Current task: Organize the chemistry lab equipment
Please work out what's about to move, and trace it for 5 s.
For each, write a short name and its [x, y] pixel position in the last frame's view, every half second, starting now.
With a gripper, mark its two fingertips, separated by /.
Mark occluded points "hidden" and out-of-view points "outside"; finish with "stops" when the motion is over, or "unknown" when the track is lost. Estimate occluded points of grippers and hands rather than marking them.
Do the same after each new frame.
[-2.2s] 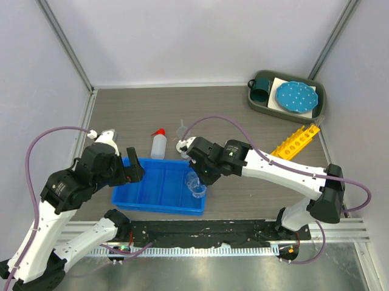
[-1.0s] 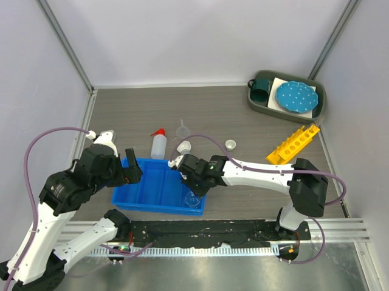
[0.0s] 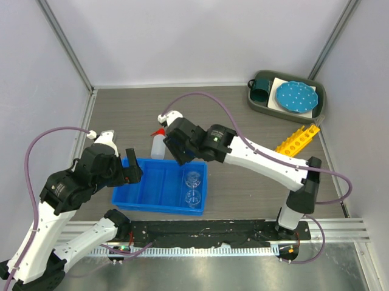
small clear glass vial: hidden hidden [185, 155] [185, 155] [185, 155] [185, 154] [181, 151] [177, 167] [174, 175] stops
robot's right gripper: [178, 156]/[186, 150] [182, 154]/[193, 149] [180, 155]/[192, 150] [182, 159]/[192, 155] [183, 159]/[192, 155] [185, 158]/[194, 154] [175, 149]/[185, 144] [172, 166]/[182, 159] [169, 173]/[178, 167] [170, 178]/[179, 172] [171, 180]/[180, 173]

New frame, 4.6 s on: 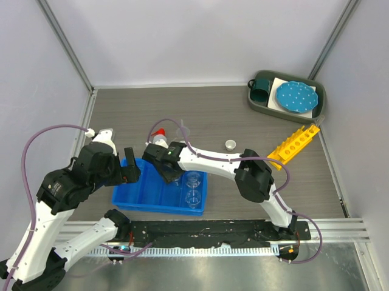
small white crucible: [230, 145] [230, 145] [230, 145] [230, 145] [230, 145] [230, 145] [230, 145] [230, 145] [230, 145] [230, 145] [220, 138]
robot's right gripper: [171, 180]/[181, 173] [171, 180]/[180, 173] [166, 175]/[179, 166] [180, 139]/[195, 134] [192, 124]/[206, 122] [220, 137]/[234, 136] [233, 142]/[247, 144] [233, 144]/[246, 146] [232, 146]/[241, 148] [235, 146]/[235, 146] [233, 143]/[233, 143]

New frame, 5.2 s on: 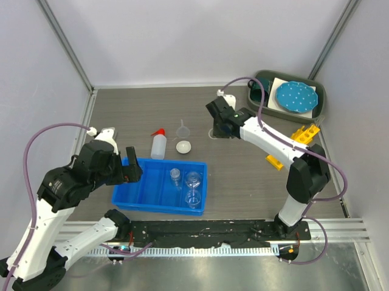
small white crucible: [214, 134] [181, 147] [160, 159] [151, 169] [152, 173] stops
robot's left gripper: [117, 173]/[142, 171] [115, 171]/[139, 167] [112, 170]/[136, 166] [110, 171]/[134, 166] [109, 170]/[134, 166] [110, 171]/[134, 166] [110, 171]/[134, 166] [111, 171]/[135, 166] [113, 169]/[138, 165] stops
robot's right gripper: [219, 134]/[220, 134] [184, 146]/[184, 146] [159, 159]/[159, 159] [155, 167]/[156, 167] [157, 171]/[157, 171] [156, 173]/[158, 172] [154, 175]/[159, 173] [159, 157]/[167, 153] [190, 146]/[200, 144] [181, 154]/[195, 152] [180, 156]/[191, 156]

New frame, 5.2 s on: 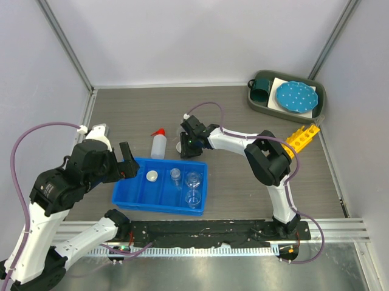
robot's right gripper: [182, 157]/[188, 156] [185, 156]/[185, 156] [186, 156]/[186, 156] [187, 152]/[187, 152] [189, 146]/[189, 146] [183, 145]/[196, 144] [182, 146]/[196, 145] [183, 145]/[197, 144] [183, 147]/[196, 146] [181, 148]/[191, 148] [185, 148]/[185, 148]

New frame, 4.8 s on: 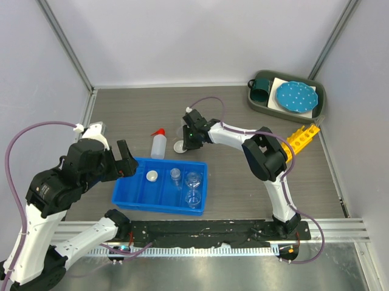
white evaporating dish: [181, 147] [179, 147] [172, 150] [165, 153] [157, 169] [153, 183] [151, 195] [149, 196] [150, 196] [152, 194] [153, 194]
robot's left gripper: [112, 167]/[137, 162] [112, 167]/[137, 162] [112, 167]/[137, 162] [111, 171]/[136, 166] [111, 177]/[134, 172] stops
robot's right gripper: [184, 149]/[187, 149] [185, 148]/[186, 148] [187, 138]/[188, 138] [177, 146]/[178, 146] [162, 166]/[162, 166] [159, 178]/[159, 178] [156, 191]/[157, 190] [154, 193]/[155, 192] [153, 193]/[156, 191] [152, 190]/[158, 185] [156, 174]/[164, 167]

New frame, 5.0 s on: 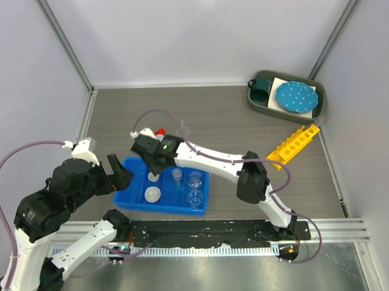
clear plastic funnel: [183, 130] [183, 130] [183, 130] [183, 130] [184, 130] [183, 128] [185, 127] [180, 151] [174, 181] [176, 188] [176, 191]
robot's left gripper: [109, 177]/[133, 173] [109, 176]/[133, 172] [108, 174]/[132, 170] [107, 172]/[132, 169] [106, 171]/[132, 168] [106, 170]/[131, 167] [106, 170]/[131, 167] [105, 175]/[129, 171] [107, 180]/[130, 176] stops
robot's right gripper: [158, 169]/[166, 163] [184, 125]/[197, 123] [179, 123]/[192, 122] [179, 124]/[189, 122] [181, 122]/[186, 122] [183, 120]/[184, 119] [188, 120]/[190, 119] [176, 141]/[178, 141] [172, 174]/[173, 173] [176, 184]/[177, 183] [173, 185]/[175, 184]

